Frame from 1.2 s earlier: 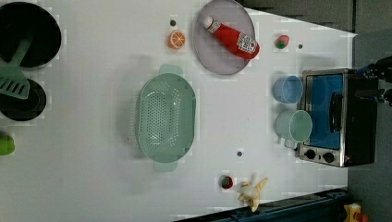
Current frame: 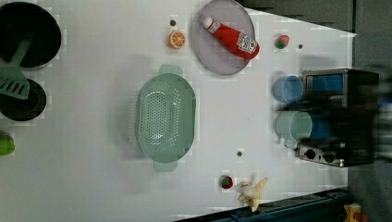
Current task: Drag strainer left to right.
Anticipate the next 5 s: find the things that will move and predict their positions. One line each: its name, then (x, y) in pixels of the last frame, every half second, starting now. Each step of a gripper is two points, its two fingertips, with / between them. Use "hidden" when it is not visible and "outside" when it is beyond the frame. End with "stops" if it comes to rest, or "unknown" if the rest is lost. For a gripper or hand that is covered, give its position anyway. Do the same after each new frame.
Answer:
green strainer: (166, 118) (166, 118) (167, 119) (170, 122) (173, 124) (188, 124) (212, 122) (229, 120) (244, 118) (256, 117) (258, 117)
black robot gripper: (277, 110)/(287, 140) (216, 115)/(225, 147) (169, 119)/(178, 151) (169, 117)/(175, 147) (173, 113)/(178, 141) (192, 109)/(195, 136) (216, 109)/(218, 135) (233, 107)/(234, 133) (248, 106)/(249, 132) (260, 105)/(261, 130) (262, 107)/(267, 131)

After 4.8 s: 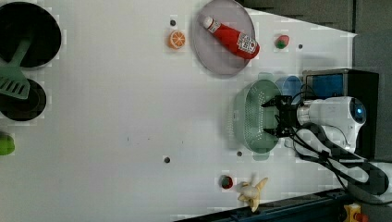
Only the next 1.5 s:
black robot gripper: (262, 105)/(263, 129) (265, 109)/(274, 133) (327, 94)/(337, 123) outside

